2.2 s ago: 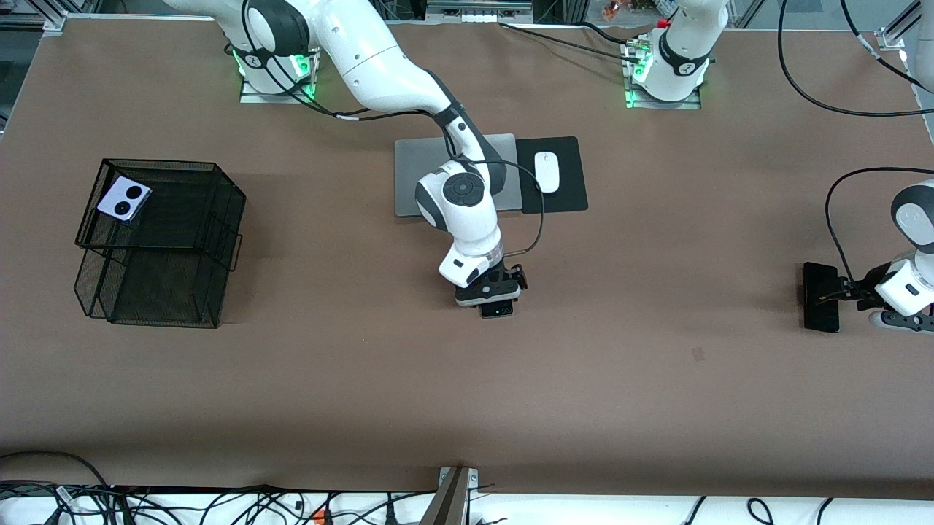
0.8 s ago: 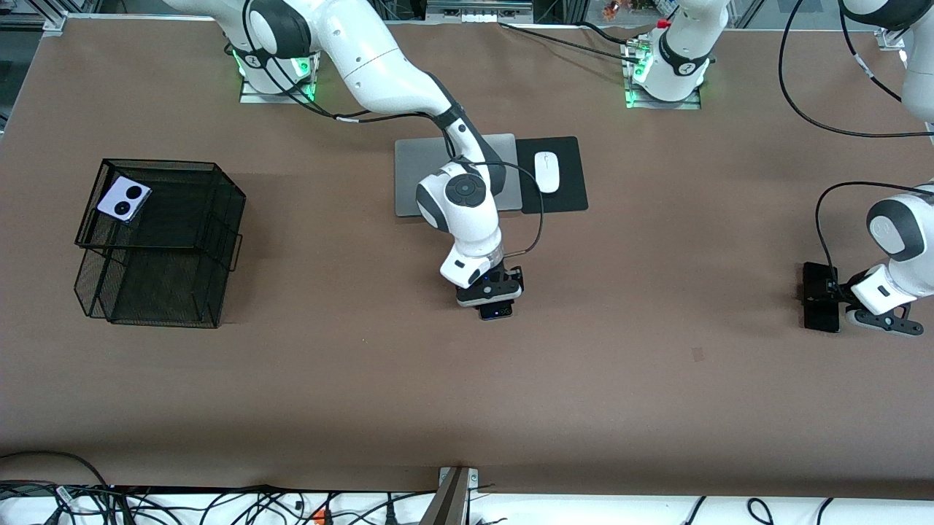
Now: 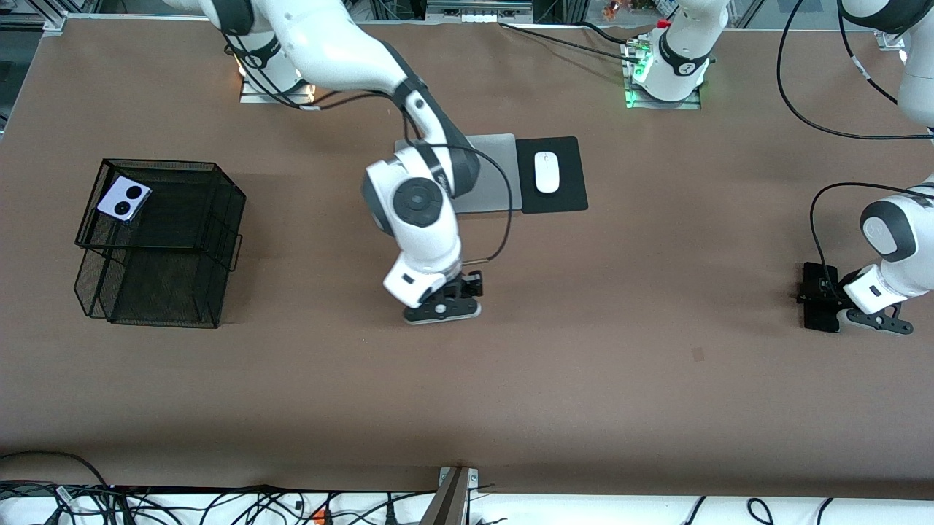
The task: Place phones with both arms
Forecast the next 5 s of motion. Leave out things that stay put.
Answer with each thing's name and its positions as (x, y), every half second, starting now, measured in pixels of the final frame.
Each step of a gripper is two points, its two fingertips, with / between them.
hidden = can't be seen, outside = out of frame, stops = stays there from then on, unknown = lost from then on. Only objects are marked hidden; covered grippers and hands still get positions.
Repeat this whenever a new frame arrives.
long black smartphone: (820, 298) (820, 298) (820, 298) (820, 302) (820, 309) (799, 322) (749, 324) (697, 325) (664, 321) (630, 311) (594, 300)
robot's left gripper: (803, 299)/(842, 308) (804, 300)/(840, 309) (807, 302)/(839, 309) (806, 306)/(838, 313) (804, 313)/(837, 320) (783, 326)/(818, 333) (740, 335)/(775, 341) (683, 335)/(718, 341) (642, 327)/(677, 331) (619, 321)/(654, 322) (585, 309)/(618, 307)
robot's right gripper: (427, 306)/(463, 302) (299, 306)/(339, 305) (189, 269)/(230, 270) (160, 232)/(198, 231) (148, 214)/(184, 212) (147, 205)/(181, 205) (146, 209)/(180, 209) (147, 210)/(181, 210) (141, 209)/(182, 210) (131, 211)/(176, 214) (135, 218)/(184, 223)

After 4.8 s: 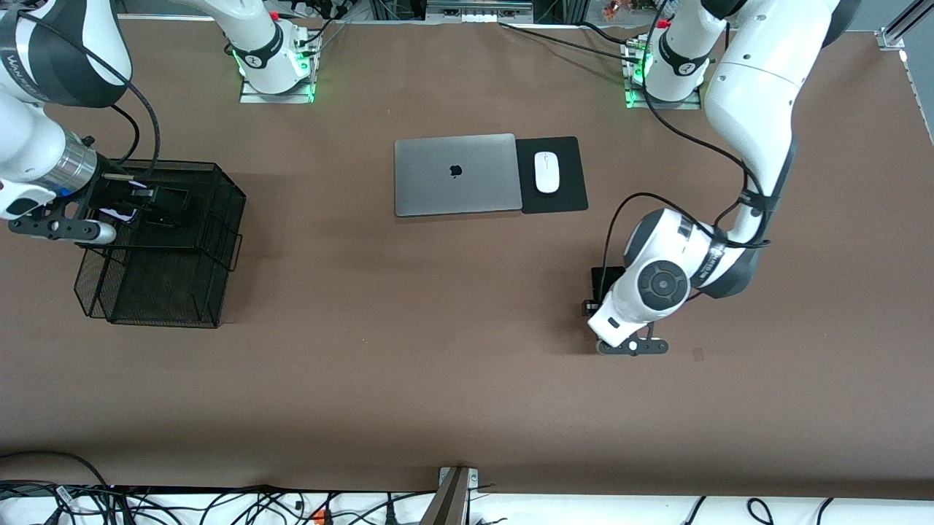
long black smartphone: (607, 303) (570, 293) hidden hidden hidden (487, 298) stops
robot's left gripper: (594, 312)/(628, 312) (556, 302)/(589, 300) (500, 294)/(533, 295) (472, 301)/(504, 302) (471, 303)/(502, 303) (470, 304)/(507, 304) (471, 304)/(508, 304) (498, 302)/(539, 302) (565, 310)/(610, 316) (643, 322)/(691, 329) (727, 315)/(782, 316)
robot's right gripper: (133, 212)/(180, 217) (144, 220)/(193, 227) (148, 220)/(198, 228) (150, 217)/(199, 225) (150, 216)/(199, 225) (150, 216)/(199, 225) (152, 216)/(201, 225) (171, 215)/(220, 224) (273, 217)/(322, 229) (380, 245)/(427, 253) (453, 262)/(496, 261)

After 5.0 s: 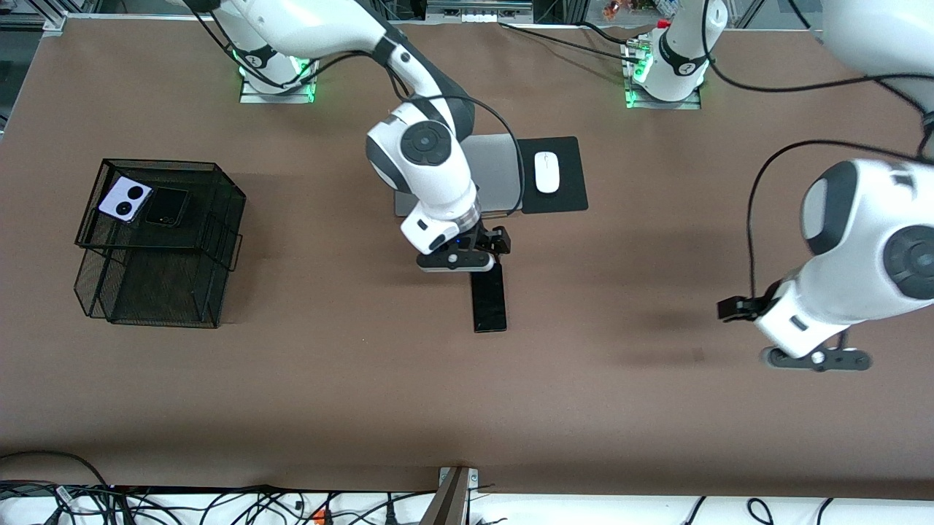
long black smartphone: (487, 298) (487, 298) (487, 298) (487, 298) (487, 298) (488, 298) (490, 298) (492, 299) (476, 302) (445, 308) (342, 331)
robot's left gripper: (724, 317)/(778, 318) (756, 276)/(818, 272) (782, 232)/(848, 227) (809, 204)/(878, 206) (793, 177)/(863, 180) (792, 169)/(862, 171) (772, 210)/(836, 213) (781, 213)/(845, 214) (783, 221)/(845, 222) stops
robot's right gripper: (452, 261)/(495, 261) (459, 272)/(499, 266) (469, 285)/(507, 277) (471, 291)/(508, 282) (470, 291)/(507, 281) (472, 293)/(506, 283) (473, 293)/(505, 283) (474, 293)/(504, 285) (469, 293)/(499, 285) (434, 292)/(468, 285) (332, 317)/(373, 313)

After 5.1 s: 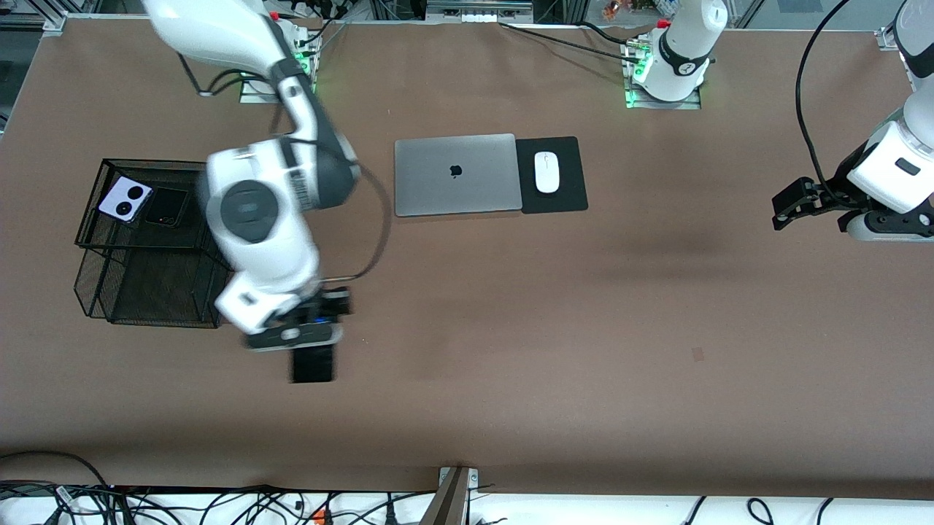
long black smartphone: (312, 338) (188, 330) (161, 311) (142, 295) (146, 287) (147, 284) (148, 287) (153, 292) (158, 297) stops
robot's right gripper: (295, 323)/(338, 319) (164, 316)/(211, 313) (103, 300)/(148, 292) (123, 284)/(164, 279) (128, 276)/(166, 274) stops

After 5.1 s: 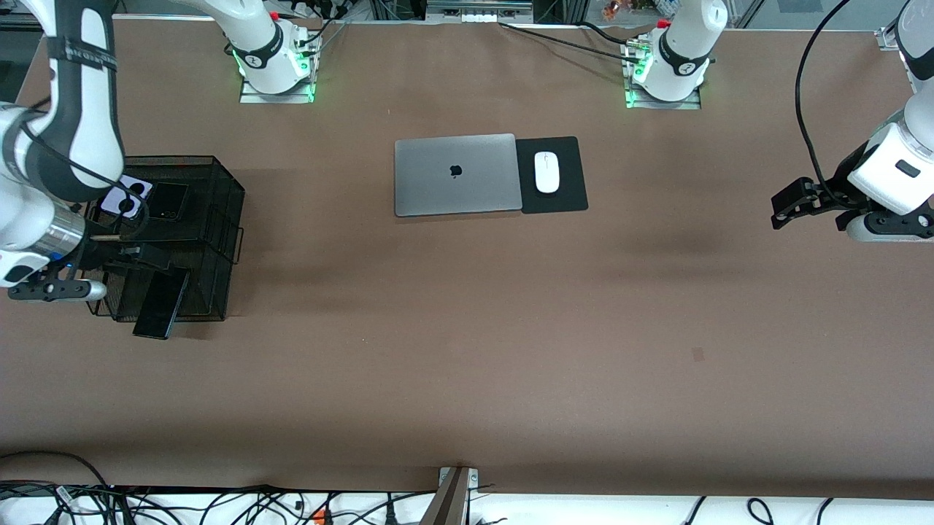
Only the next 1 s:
robot's right gripper: (125, 272)/(169, 271) (116, 236)/(165, 240) (134, 221)/(188, 229)

